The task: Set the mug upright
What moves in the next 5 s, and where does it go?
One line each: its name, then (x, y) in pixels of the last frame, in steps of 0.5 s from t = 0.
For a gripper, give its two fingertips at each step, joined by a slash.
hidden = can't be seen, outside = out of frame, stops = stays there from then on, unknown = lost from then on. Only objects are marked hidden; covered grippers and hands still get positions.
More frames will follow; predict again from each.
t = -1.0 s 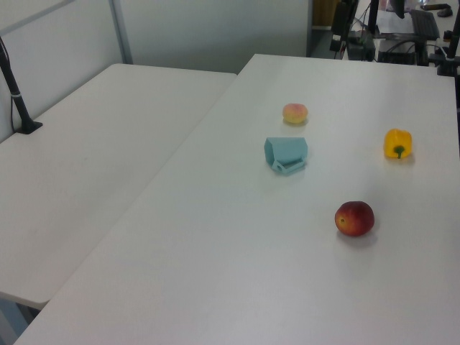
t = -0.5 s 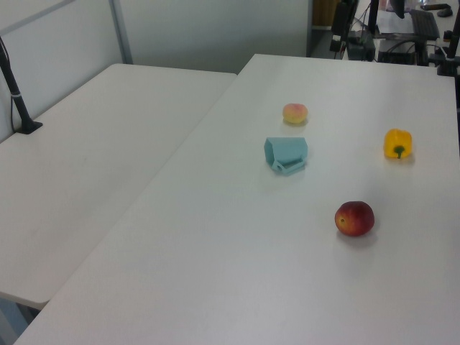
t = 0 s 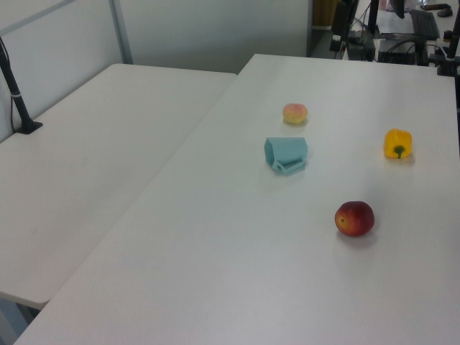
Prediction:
light blue mug: (287, 153) (287, 153) (287, 153) (287, 153) (287, 153) (287, 153) (287, 153) (287, 153) (293, 152) (299, 150) (294, 148)
gripper: (341, 41)/(333, 51) (342, 41)/(334, 52) (354, 43)/(334, 55) (327, 79)/(295, 90) (285, 105)/(252, 108) (282, 128)/(251, 134) (296, 130)/(266, 139) (298, 136)/(269, 145) (306, 137)/(280, 150) (310, 137)/(293, 149) (304, 141)/(302, 143)

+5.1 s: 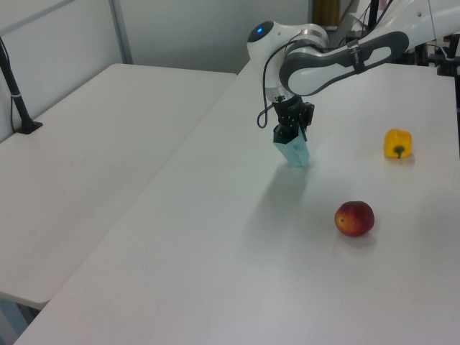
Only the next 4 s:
light blue mug: (293, 147) (288, 132) (281, 121) (283, 129) (291, 146) (293, 151) stops
gripper: (304, 141)/(302, 143) (298, 128)/(297, 130) (279, 115)/(278, 116) (282, 134)/(282, 135) (288, 146)/(288, 147) (289, 145)/(290, 152) (292, 98)/(292, 112) (346, 44)/(333, 54) (363, 34)/(352, 44)

